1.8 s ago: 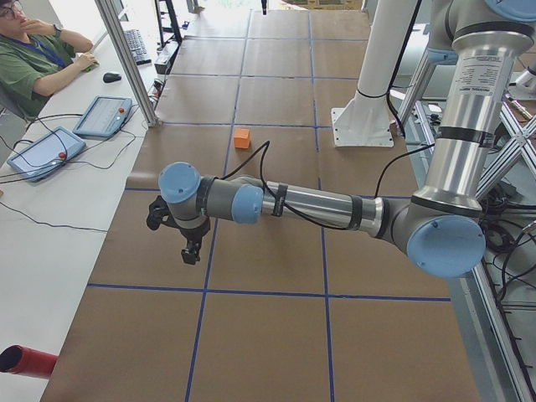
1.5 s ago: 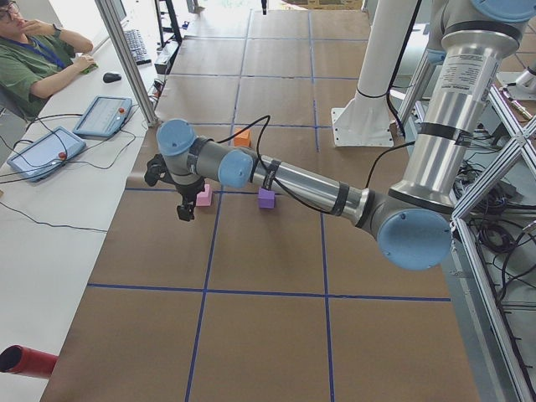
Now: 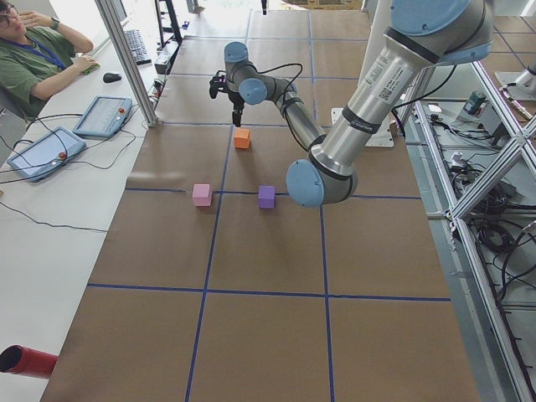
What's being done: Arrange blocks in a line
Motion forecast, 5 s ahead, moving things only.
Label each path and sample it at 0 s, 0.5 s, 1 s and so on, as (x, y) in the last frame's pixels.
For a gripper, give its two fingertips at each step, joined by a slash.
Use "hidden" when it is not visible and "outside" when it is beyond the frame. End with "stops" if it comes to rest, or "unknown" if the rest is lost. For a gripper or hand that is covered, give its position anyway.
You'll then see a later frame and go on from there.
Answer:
orange cube: (242, 139) (242, 139) (242, 139) (242, 139) (242, 139) (242, 139) (238, 136) (234, 137) (235, 151) (231, 167) (230, 180)
robot's left gripper: (238, 127)/(242, 110) (240, 133)/(243, 118) (245, 139)/(249, 126) (244, 140)/(247, 127) (241, 143)/(245, 130) (240, 144)/(244, 132) (239, 143)/(241, 135) (233, 138)/(235, 131) (234, 155)/(235, 146) (228, 172)/(230, 164) (230, 189)/(233, 180)

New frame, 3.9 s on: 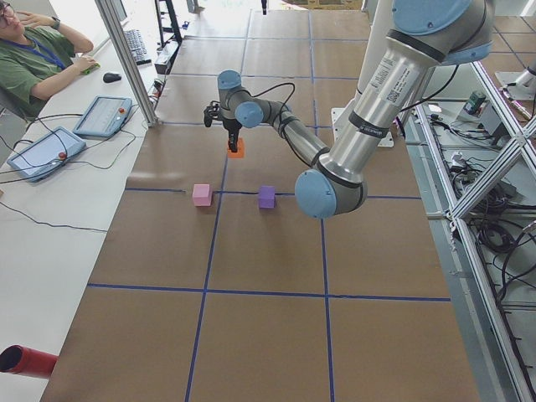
orange cube: (235, 148) (232, 165) (230, 178) (232, 187) (233, 194) stops
robot's left gripper: (234, 152)/(236, 143) (229, 170)/(231, 161) (230, 187)/(232, 178) (231, 194)/(234, 185) (231, 198)/(234, 189) (231, 201)/(234, 189) (227, 199)/(232, 181) (206, 187)/(213, 169) (205, 212)/(210, 190) (215, 253)/(217, 227) (219, 286)/(218, 258)

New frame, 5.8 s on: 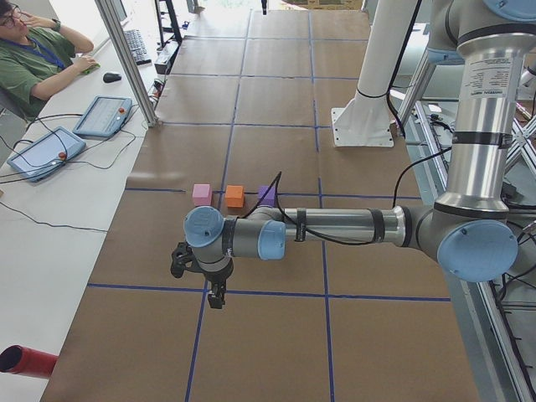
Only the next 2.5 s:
robot's left gripper: (221, 302)/(228, 272) (229, 308)/(234, 277) (234, 308)/(238, 277) stops

